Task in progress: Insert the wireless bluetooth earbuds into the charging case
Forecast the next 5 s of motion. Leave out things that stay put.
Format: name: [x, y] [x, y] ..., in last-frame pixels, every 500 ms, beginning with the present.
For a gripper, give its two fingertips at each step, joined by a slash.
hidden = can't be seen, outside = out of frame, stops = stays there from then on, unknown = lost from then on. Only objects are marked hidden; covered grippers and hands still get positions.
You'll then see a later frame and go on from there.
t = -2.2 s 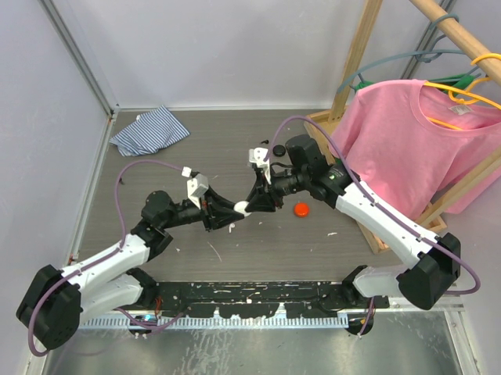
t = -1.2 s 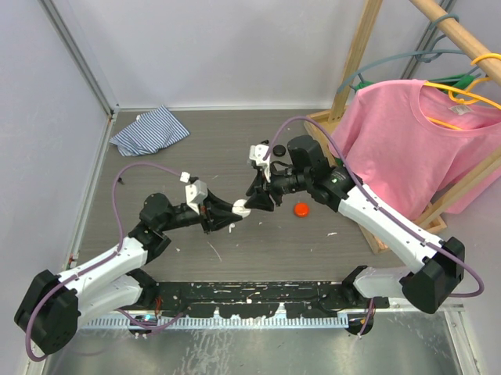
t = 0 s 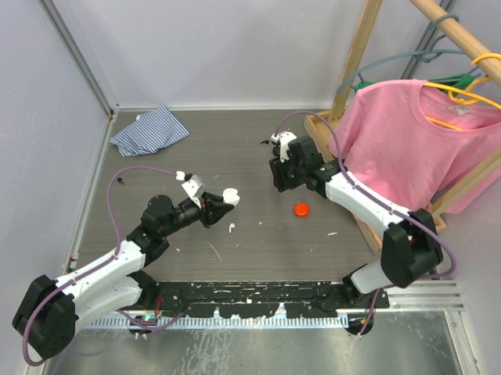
white earbud: hidden hidden [303, 184] [299, 185] [283, 194] hidden [274, 207] [275, 207] [276, 208] [274, 203] hidden
robot's right gripper: [275, 184]/[287, 178] [294, 188]/[305, 185] [298, 182]/[308, 180] [298, 184]/[303, 184] [284, 196]/[287, 195] [274, 214]/[278, 212] [273, 209]/[281, 206] [272, 204]/[279, 201] [272, 207]/[277, 204] [273, 206]/[277, 204] [266, 189]/[270, 186]

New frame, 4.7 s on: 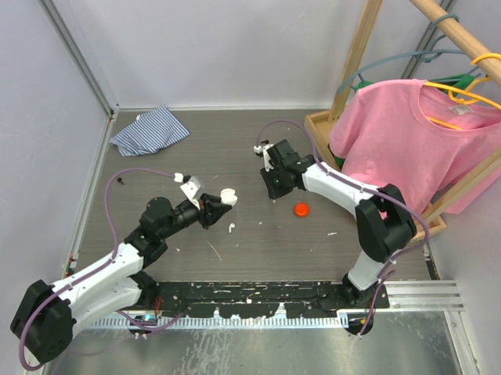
white earbud: [273, 199] hidden [252, 192] [244, 197] [240, 199] [239, 199] [237, 200] stops
robot's left gripper: [227, 201]/[230, 205] [228, 202]/[231, 206] [233, 205]/[236, 210] [236, 206]/[238, 211] [235, 206]/[238, 211] [235, 206]/[238, 211] [234, 205]/[236, 210] [233, 206]/[235, 210] [232, 205]/[235, 210] [232, 205]/[234, 210] [228, 202]/[232, 206]
robot's right gripper: [271, 197]/[275, 195] [262, 189]/[266, 186] [250, 194]/[254, 190] [243, 200]/[246, 196] [240, 201]/[243, 196] [237, 201]/[240, 197] [235, 203]/[238, 198] [235, 205]/[237, 200] [234, 210]/[238, 203] [235, 210]/[240, 199] [237, 207]/[246, 193]

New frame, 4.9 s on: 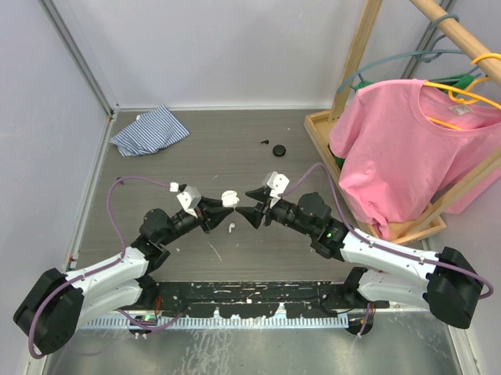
white charging case: [229, 198] [228, 198] [228, 198] [229, 198] [222, 193] [208, 190] [199, 187] stops
white earbud: [235, 201] [234, 198] [233, 198] [231, 201] [224, 194] [211, 190] [201, 187] stops
robot's left gripper: [229, 202]/[232, 206] [228, 201]/[231, 205] [228, 201]/[231, 206] [228, 202]/[231, 206] [220, 197]/[224, 200] [203, 192]/[208, 194] [198, 191]/[203, 192] stops
robot's right gripper: [236, 208]/[245, 193] [235, 206]/[245, 194] [234, 201]/[243, 191] [237, 197]/[245, 189] [239, 203]/[248, 194] [232, 220]/[242, 212] [223, 226]/[234, 218] [228, 229]/[238, 222] [236, 228]/[244, 221] [231, 226]/[239, 219] [229, 227]/[236, 221]

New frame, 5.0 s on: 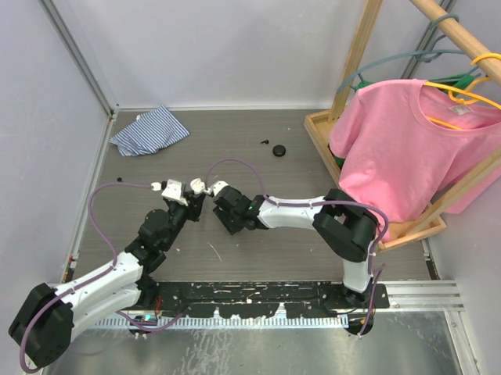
robot's right gripper: [229, 227]/[236, 221] [229, 227]/[234, 224] [233, 227]/[237, 224] [235, 215]/[239, 212] [248, 212]/[252, 211] [266, 221]/[270, 221] [265, 222]/[275, 222] [265, 220]/[279, 213] [267, 220]/[276, 213] [265, 223]/[271, 217] [265, 226]/[270, 221]

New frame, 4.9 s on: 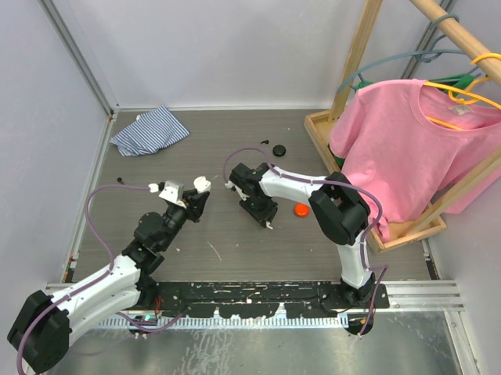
white charging case: [202, 184] [202, 184] [202, 184] [208, 187] [220, 195] [230, 199] [235, 199] stops
white earbud: [204, 185] [204, 185] [204, 185] [210, 188] [222, 196] [232, 200] [236, 201] hidden hidden hidden hidden
white earbud: [269, 225] [269, 226] [269, 224] hidden hidden [244, 195] [239, 197] [235, 198] stops
robot's left gripper: [202, 189]/[207, 191] [202, 189]/[207, 190] [202, 188]/[207, 190] [207, 192]/[212, 194] [219, 198]/[223, 201] [230, 203]/[233, 208] [234, 202]/[237, 207] stops
robot's right gripper: [265, 226]/[270, 221] [266, 225]/[269, 222] [265, 223]/[268, 220] [258, 209]/[262, 206] [256, 198]/[260, 196] [249, 189]/[254, 186] [240, 195]/[243, 192] [234, 197]/[237, 194] stops

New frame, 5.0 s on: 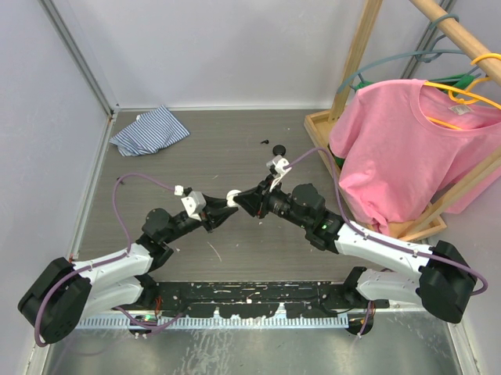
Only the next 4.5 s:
robot's right gripper: [235, 197]/[238, 195] [236, 197]/[239, 194] [235, 198]/[238, 195] [233, 201]/[239, 198] [233, 200]/[244, 192] [243, 195]/[255, 187] [239, 199]/[251, 190] [236, 204]/[247, 194] stops

